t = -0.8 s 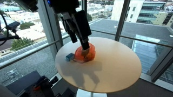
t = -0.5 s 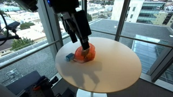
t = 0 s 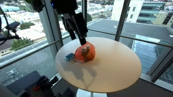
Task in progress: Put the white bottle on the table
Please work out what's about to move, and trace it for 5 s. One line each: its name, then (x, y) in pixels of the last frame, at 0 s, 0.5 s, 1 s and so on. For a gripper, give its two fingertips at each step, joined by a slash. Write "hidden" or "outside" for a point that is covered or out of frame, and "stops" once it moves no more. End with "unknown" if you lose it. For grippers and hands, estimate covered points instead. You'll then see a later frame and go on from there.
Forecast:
white bottle: (87, 51) (87, 51) (87, 51) (87, 51) (87, 51) (87, 51) (87, 51) (87, 51) (87, 51) (88, 51) (88, 47)
gripper: (84, 45)/(75, 40) (83, 36)/(76, 33) (88, 37)/(81, 33) (90, 40)/(84, 36) (90, 41)/(83, 38) (91, 45)/(86, 41) (92, 48)/(87, 44) (92, 47)/(86, 44) (91, 47)/(85, 44) (91, 48)/(87, 46) (90, 47)/(88, 46)

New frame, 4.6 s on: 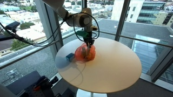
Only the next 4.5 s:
white bottle: (88, 51) (89, 46) (89, 42) (94, 44) (101, 50) (102, 61) (102, 68) (102, 71) stops
gripper: (90, 48)/(88, 47) (90, 46)/(88, 45) (90, 38)/(88, 38) (94, 38)/(92, 37) (103, 46)/(100, 45) (106, 58)/(103, 56) (104, 65)/(102, 62) (104, 68)/(101, 65) (106, 68)/(100, 62) (101, 60)/(94, 54)

